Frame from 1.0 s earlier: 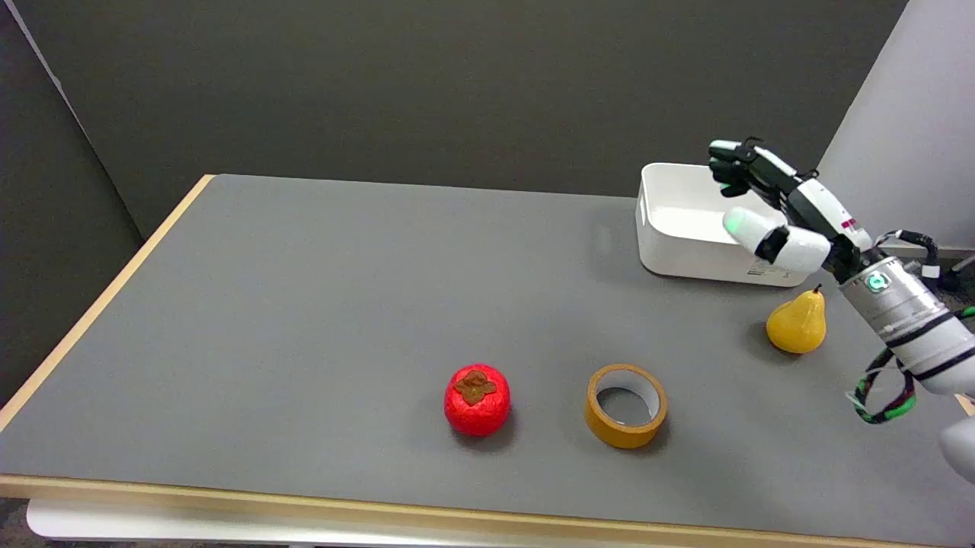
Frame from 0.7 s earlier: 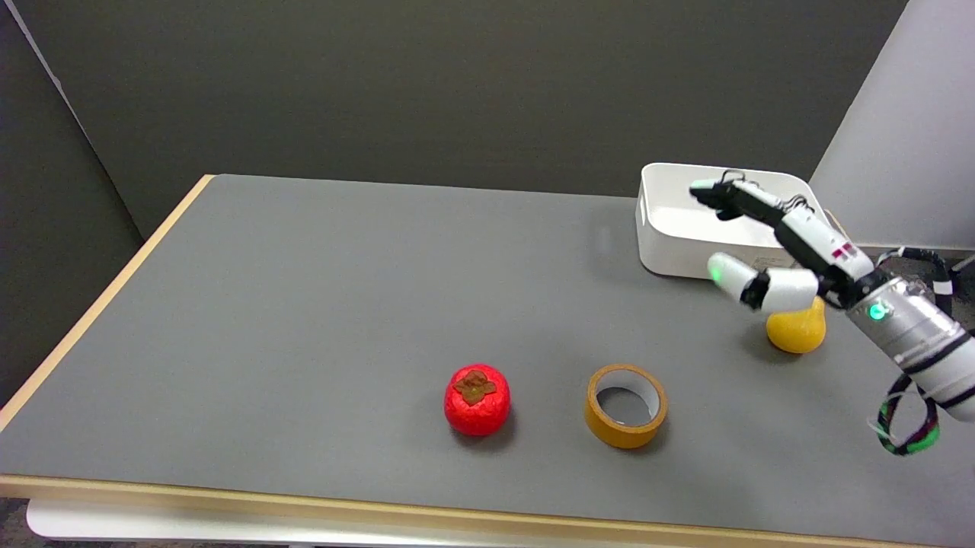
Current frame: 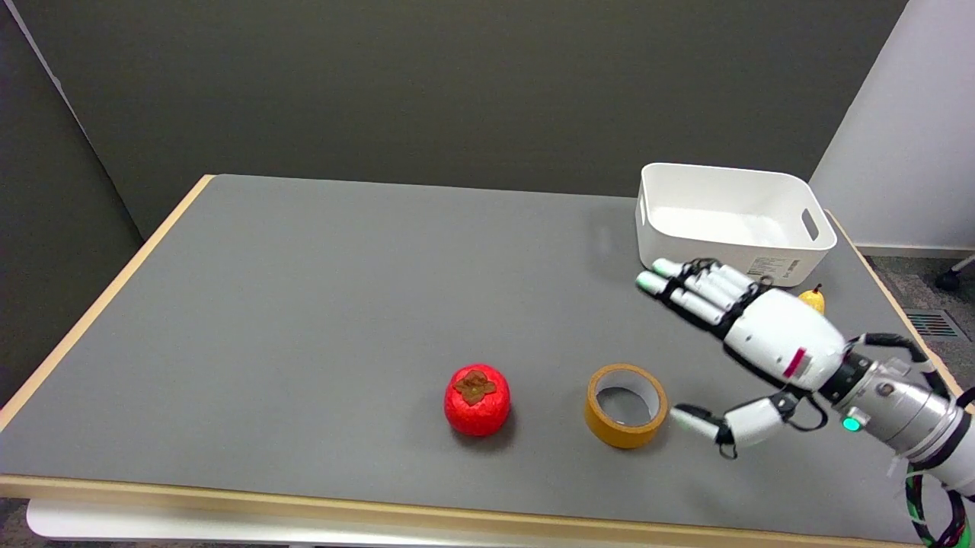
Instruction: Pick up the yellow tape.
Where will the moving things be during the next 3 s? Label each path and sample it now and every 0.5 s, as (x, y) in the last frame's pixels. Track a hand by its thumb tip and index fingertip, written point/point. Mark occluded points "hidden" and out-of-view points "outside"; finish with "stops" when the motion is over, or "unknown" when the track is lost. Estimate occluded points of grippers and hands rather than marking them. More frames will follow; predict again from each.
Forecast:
white robot hand: (673, 413)/(638, 280) (640, 435)/(590, 311) (622, 431)/(570, 312) (620, 439)/(572, 323) (619, 447)/(574, 334) (617, 446)/(574, 342) (616, 442)/(577, 359)

